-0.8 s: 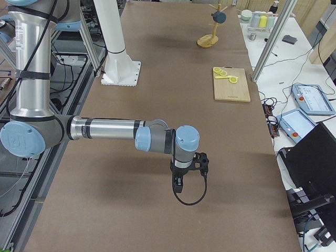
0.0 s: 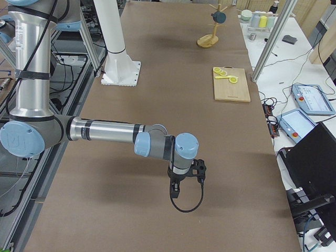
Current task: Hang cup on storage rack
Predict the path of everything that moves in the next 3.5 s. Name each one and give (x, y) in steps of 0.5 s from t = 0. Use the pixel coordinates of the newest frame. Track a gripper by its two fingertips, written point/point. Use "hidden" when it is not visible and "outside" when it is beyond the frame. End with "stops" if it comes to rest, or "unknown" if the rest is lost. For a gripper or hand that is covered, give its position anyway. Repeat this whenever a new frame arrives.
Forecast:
robot's right gripper: (173, 176)/(172, 195) (173, 176)/(173, 195) (174, 175)/(174, 194) (175, 173)/(175, 192) (176, 172)/(176, 191) (178, 169)/(178, 188) stops

